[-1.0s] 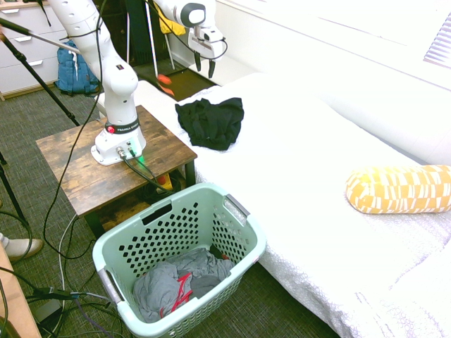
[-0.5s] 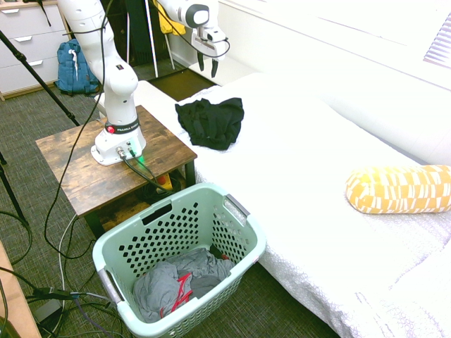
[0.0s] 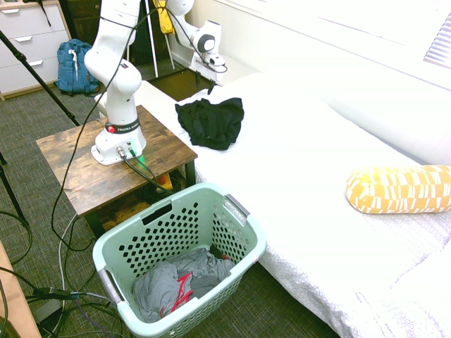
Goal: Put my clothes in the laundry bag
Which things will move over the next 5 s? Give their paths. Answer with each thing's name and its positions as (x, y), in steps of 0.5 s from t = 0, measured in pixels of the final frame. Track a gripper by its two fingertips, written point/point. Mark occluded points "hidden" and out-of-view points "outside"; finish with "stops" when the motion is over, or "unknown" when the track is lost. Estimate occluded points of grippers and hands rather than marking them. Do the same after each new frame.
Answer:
black garment: (211, 123) (211, 123) (211, 123) (211, 123) (211, 123) (211, 123) (213, 120) (217, 112) (215, 105) (186, 113) (167, 142)
robot gripper: (197, 88)/(209, 94) (194, 102)/(206, 108) (193, 111)/(204, 117) (194, 114)/(203, 118) (195, 117)/(202, 120) (197, 115)/(201, 117) (202, 104)/(205, 106) (215, 77)/(218, 78) (218, 46)/(222, 48) (190, 31)/(194, 33) (172, 53)/(176, 56)

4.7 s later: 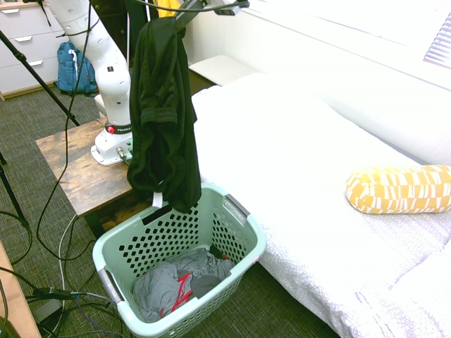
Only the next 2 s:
black garment: (163, 118) (170, 162) (176, 210) (180, 270) (180, 270)
robot gripper: (169, 26)/(173, 29) (174, 76)/(179, 79) (182, 118)/(188, 121) (218, 103)/(229, 104) (257, 80)/(270, 80)

